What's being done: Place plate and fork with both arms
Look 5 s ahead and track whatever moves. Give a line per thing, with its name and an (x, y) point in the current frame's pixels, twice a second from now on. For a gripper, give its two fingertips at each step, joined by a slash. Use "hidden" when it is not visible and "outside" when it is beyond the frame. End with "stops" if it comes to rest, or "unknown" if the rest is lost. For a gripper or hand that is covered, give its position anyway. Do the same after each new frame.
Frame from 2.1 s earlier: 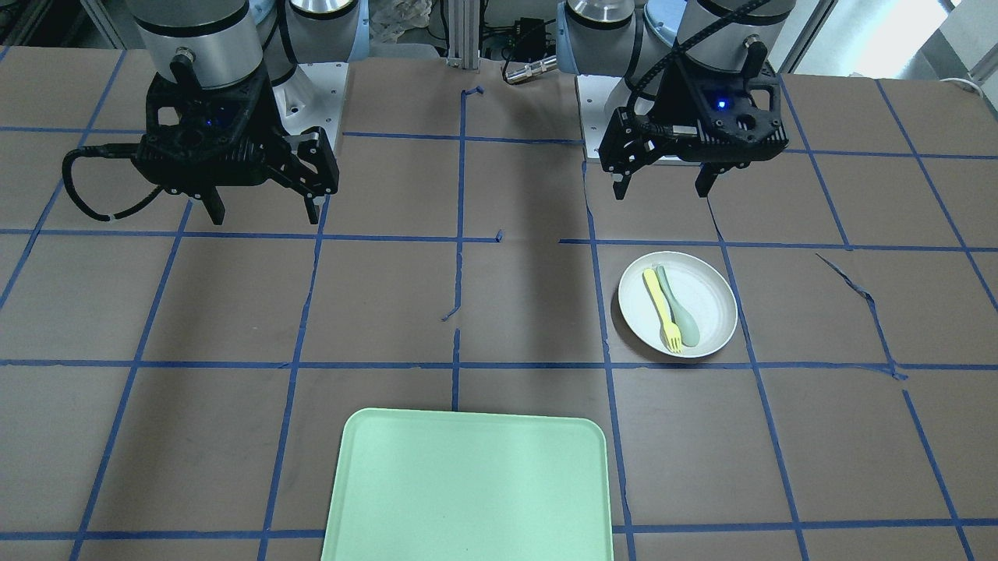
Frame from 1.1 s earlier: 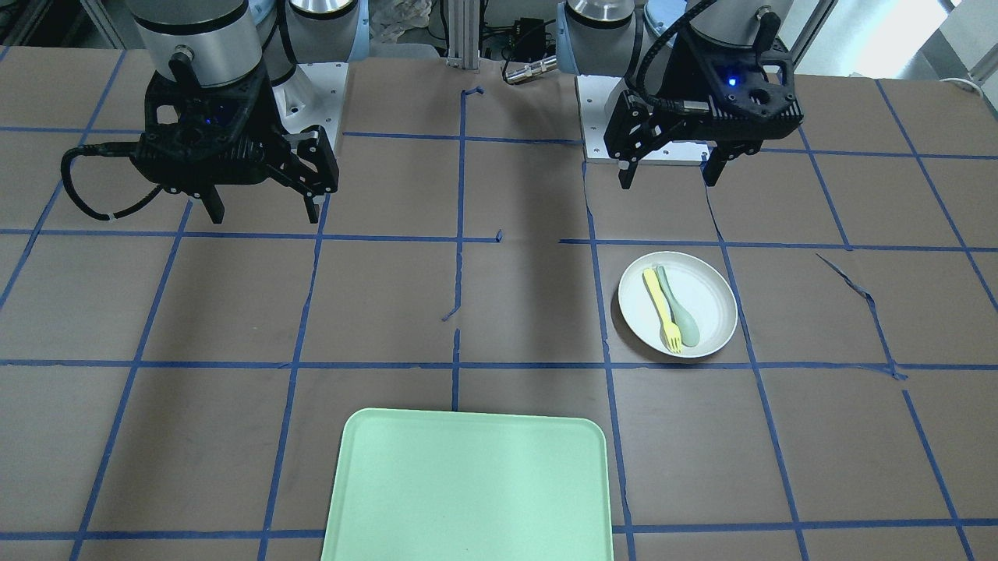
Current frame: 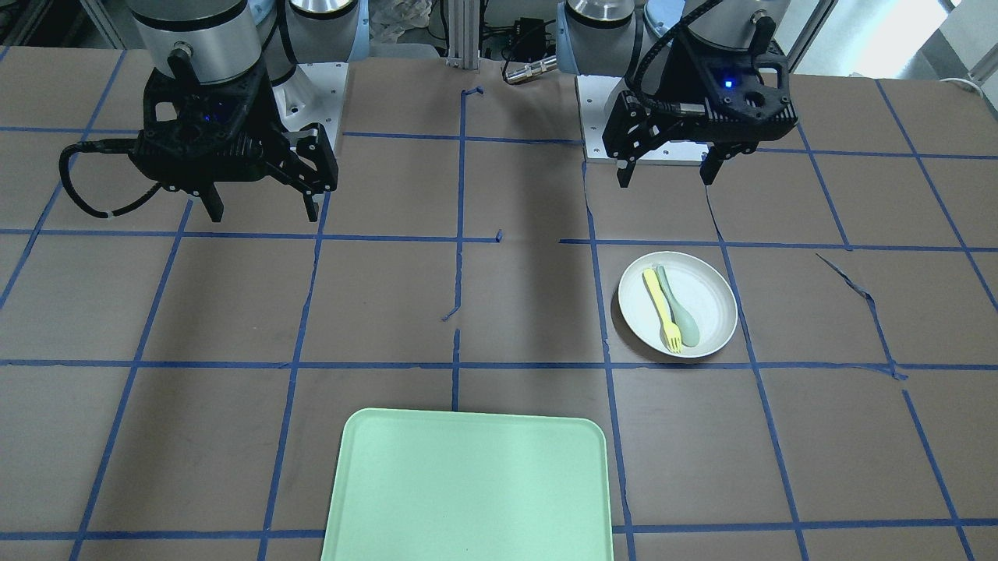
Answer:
white round plate: (677, 304) (677, 304) (677, 304) (677, 304) (677, 304) (677, 304) (674, 306) (669, 312) (618, 359) (528, 441) (480, 486)
yellow plastic fork: (663, 309) (663, 309) (663, 309) (663, 309) (663, 309) (663, 309) (660, 311) (654, 318) (604, 365) (516, 447) (469, 491)
pale green spoon: (678, 309) (678, 309) (678, 309) (678, 309) (678, 309) (678, 309) (676, 311) (670, 316) (621, 359) (534, 438) (488, 482)
robot's left gripper: (701, 180)/(625, 182) (703, 179)/(627, 181) (705, 184)/(630, 187) (739, 235)/(672, 242) (765, 290)/(711, 294) (758, 296)/(715, 296) (739, 299)/(710, 299) (722, 306)/(717, 306) (678, 356)/(676, 356) (588, 444)/(586, 443) (544, 489)/(541, 488)

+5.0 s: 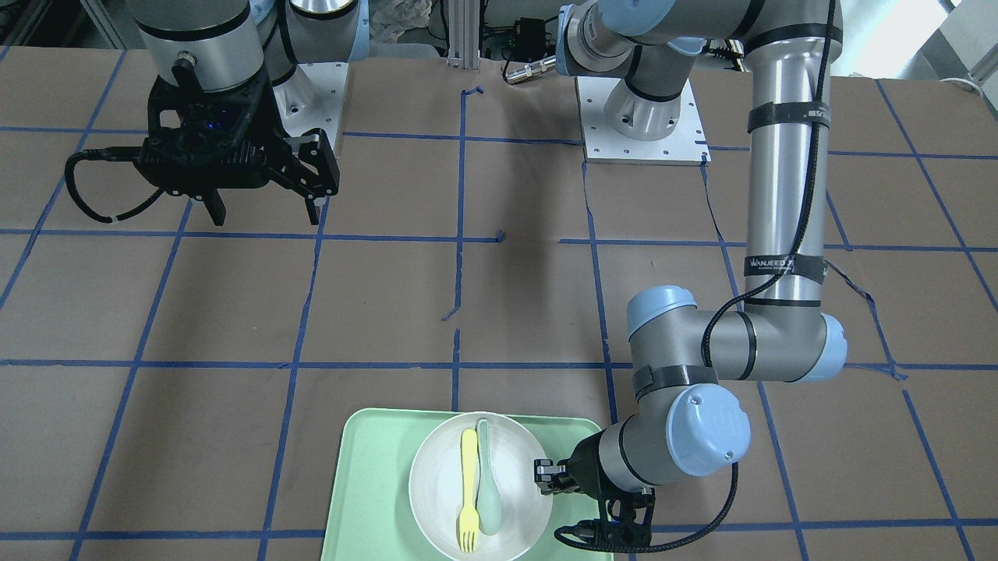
robot's left gripper: (544, 489)/(541, 488) (589, 480)/(554, 476) (665, 366)/(601, 363) (695, 257)/(625, 262) (684, 223)/(615, 225) stops
robot's right gripper: (312, 221)/(226, 221) (312, 221)/(225, 221) (313, 221)/(226, 222) (314, 223)/(228, 223) (355, 298)/(274, 296) (437, 426)/(367, 425) (480, 461)/(420, 461) (476, 459)/(447, 459) (483, 456)/(455, 457) (476, 457)/(458, 457) (470, 454)/(455, 454)

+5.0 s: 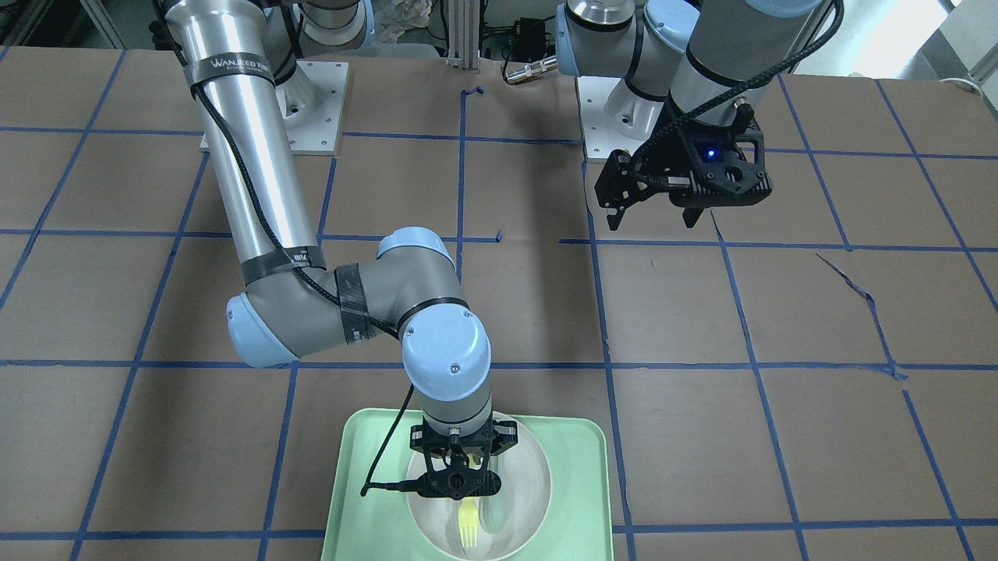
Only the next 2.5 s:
yellow plastic fork: (471, 488) (405, 489) (386, 484) (376, 478) stops
robot's right gripper: (470, 454)/(455, 454) (396, 455)/(381, 457) (381, 447)/(361, 450) (376, 405)/(312, 411) (348, 293)/(268, 298) (335, 218)/(254, 220)

